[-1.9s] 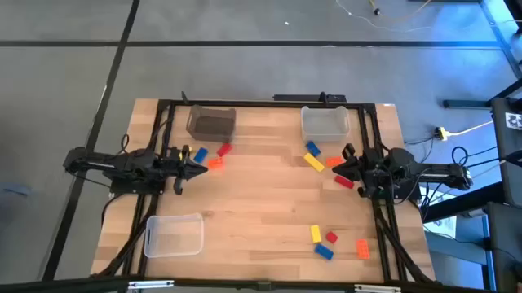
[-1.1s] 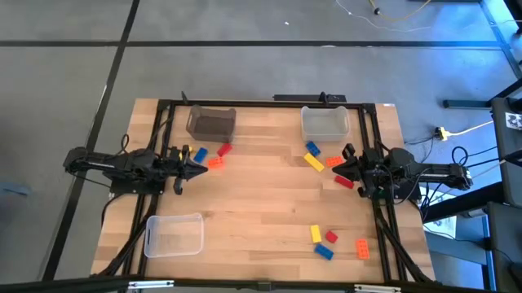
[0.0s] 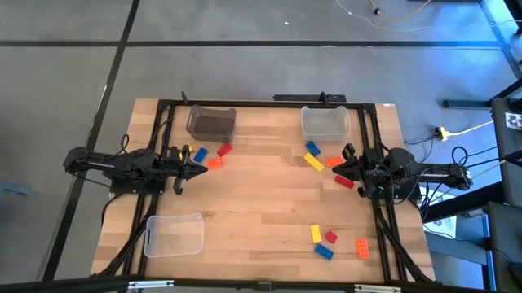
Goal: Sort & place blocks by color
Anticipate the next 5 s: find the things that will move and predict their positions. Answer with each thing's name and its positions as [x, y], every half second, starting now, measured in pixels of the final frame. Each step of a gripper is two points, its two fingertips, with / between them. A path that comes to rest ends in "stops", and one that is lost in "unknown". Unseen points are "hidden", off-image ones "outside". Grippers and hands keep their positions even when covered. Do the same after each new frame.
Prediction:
robot's right gripper: [333, 171]/[332, 170] [333, 171]/[332, 170] [333, 171]/[332, 170] [333, 171]/[332, 170] [333, 171]/[332, 170] [353, 143]/[353, 142] [364, 113]/[364, 113] [329, 109]/[331, 108] [348, 176]/[358, 166] [338, 184]/[349, 175] [340, 185]/[346, 178]

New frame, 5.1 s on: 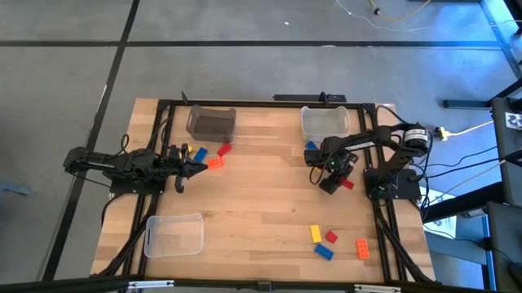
long red block: [344, 181] [316, 179] [286, 155] [280, 151] [305, 113] [320, 117] [320, 127] stops
robot's right gripper: [341, 185]/[345, 179] [321, 184]/[324, 181] [279, 151]/[280, 147] [279, 152]/[280, 148] [304, 112]/[308, 109] [318, 117]/[322, 114] [316, 127]/[320, 125] [316, 129]/[319, 126] [312, 132]/[323, 124] [315, 122]/[325, 111] [302, 102]/[309, 92]

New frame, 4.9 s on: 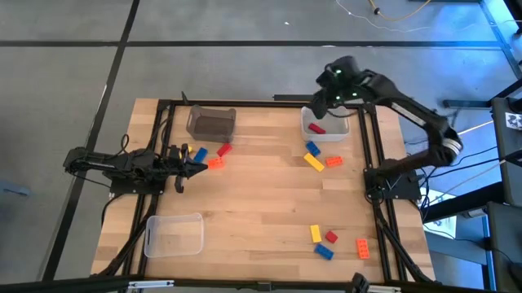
robot's left gripper: [208, 168]/[208, 168] [208, 168]/[208, 168] [208, 166]/[208, 166] [207, 164]/[207, 164] [207, 164]/[207, 164] [207, 164]/[207, 164] [207, 160]/[207, 162] [205, 149]/[205, 157] [202, 131]/[209, 138] [207, 141]/[215, 148] [217, 151]/[224, 158]
robot's right gripper: [304, 106]/[313, 96] [299, 103]/[304, 91] [286, 142]/[287, 127] [291, 170]/[291, 155] [292, 173]/[293, 159] [293, 169]/[293, 169] stops

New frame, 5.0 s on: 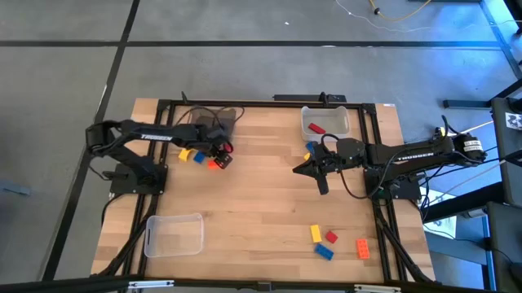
red rectangular block: [224, 149] [223, 147] [223, 146] hidden hidden hidden hidden [230, 144] [231, 147] [232, 150] [235, 153]
robot's left gripper: [217, 151]/[224, 158] [219, 145]/[227, 152] [221, 145]/[228, 151] [222, 145]/[229, 151] [223, 145]/[230, 151] [223, 146]/[229, 151] [224, 147]/[228, 151] [233, 136]/[236, 140] [235, 146]/[235, 150] [234, 148]/[234, 153] [235, 150]/[235, 155]
robot's right gripper: [293, 171]/[293, 171] [293, 171]/[293, 171] [293, 171]/[293, 171] [293, 171]/[293, 171] [293, 171]/[293, 171] [293, 171]/[293, 171] [293, 171]/[293, 171] [292, 169]/[292, 169] [292, 163]/[292, 163] [292, 163]/[292, 163] [281, 158]/[280, 155]

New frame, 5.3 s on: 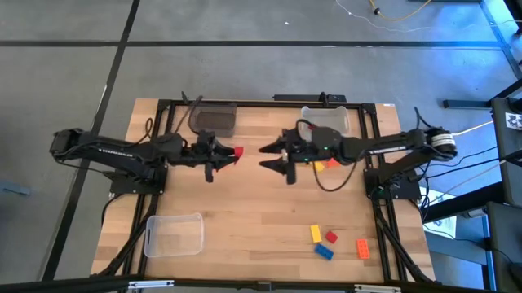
red rectangular block: [237, 155] [251, 161] [254, 161] [272, 161] [290, 161] [301, 153] [308, 139] [314, 126] [323, 125] [325, 128] [325, 129]
robot's left gripper: [239, 153]/[239, 158] [252, 160]/[252, 165] [255, 159]/[255, 165] [255, 158]/[254, 166] [234, 144]/[234, 154] [229, 142]/[229, 152] [228, 141]/[228, 150] [228, 140]/[228, 149] stops
robot's right gripper: [259, 164]/[258, 151] [251, 163]/[252, 148] [253, 165]/[253, 155] [254, 165]/[253, 159] [285, 163]/[285, 156] [302, 160]/[302, 154] [302, 156]/[302, 150] [313, 122]/[318, 118] [321, 120]/[327, 117] [318, 128]/[323, 125] [316, 130]/[325, 123]

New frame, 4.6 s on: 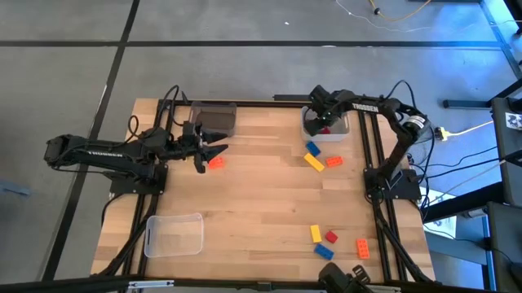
robot's right gripper: [318, 128]/[323, 125] [317, 128]/[326, 121] [307, 125]/[314, 118] [304, 155]/[301, 143] [304, 158]/[301, 144] [312, 180]/[315, 175] [334, 234]/[343, 226] [327, 238]/[336, 228] [329, 242]/[338, 231] [330, 238]/[335, 232] [342, 227]/[345, 221]

